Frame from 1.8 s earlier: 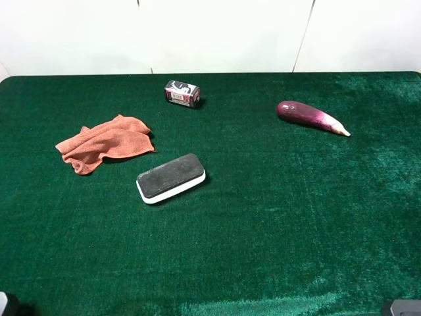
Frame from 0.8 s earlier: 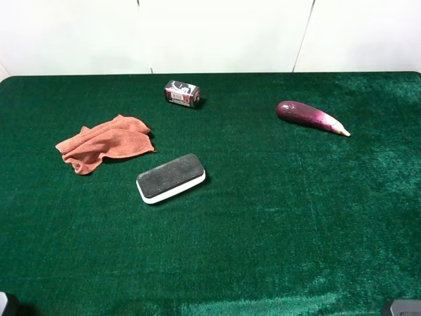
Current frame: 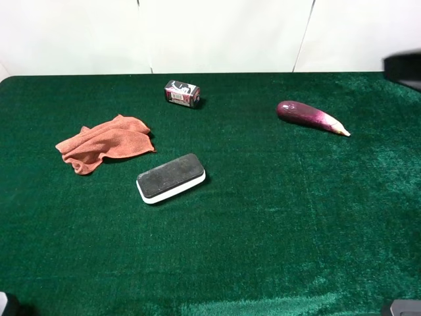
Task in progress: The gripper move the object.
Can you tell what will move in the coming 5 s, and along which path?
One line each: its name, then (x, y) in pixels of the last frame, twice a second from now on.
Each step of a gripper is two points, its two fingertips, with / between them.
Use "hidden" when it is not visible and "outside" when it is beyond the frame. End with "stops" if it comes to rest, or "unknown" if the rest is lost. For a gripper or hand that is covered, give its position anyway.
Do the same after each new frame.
black robot gripper: (384, 70)/(385, 66) (321, 36)/(323, 34) (278, 24)/(280, 22) (245, 34)/(247, 32) (207, 47)/(209, 45) (185, 67)/(187, 65) (181, 87)/(184, 84) (182, 95)/(188, 89) (184, 104)/(192, 95) (183, 111)/(192, 95) (183, 109)/(191, 94)

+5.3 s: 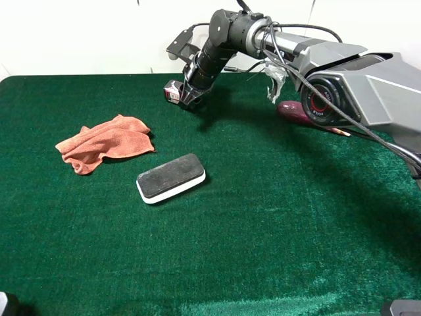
small black, white and pink box: (181, 94) (182, 92) (187, 80) (193, 69) (203, 92) (213, 116) (217, 144) (187, 195) (178, 214) (177, 221) (178, 224)
black robot gripper: (183, 107)/(190, 94) (184, 105)/(191, 92) (190, 93)/(197, 80) (197, 83)/(204, 70) (209, 110)/(217, 92) (221, 136)/(229, 115) (226, 166)/(235, 142) (199, 215)/(205, 187) (188, 232)/(194, 205) (185, 236)/(191, 211) (185, 240)/(191, 214)

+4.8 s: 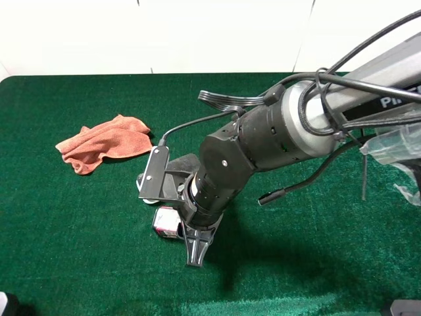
black robot gripper: (185, 240)/(191, 215) (185, 241)/(191, 214) (185, 242)/(191, 213) (183, 245)/(191, 209) (178, 243)/(188, 201) (219, 178)/(218, 152) (302, 110)/(306, 91) outside outside outside outside

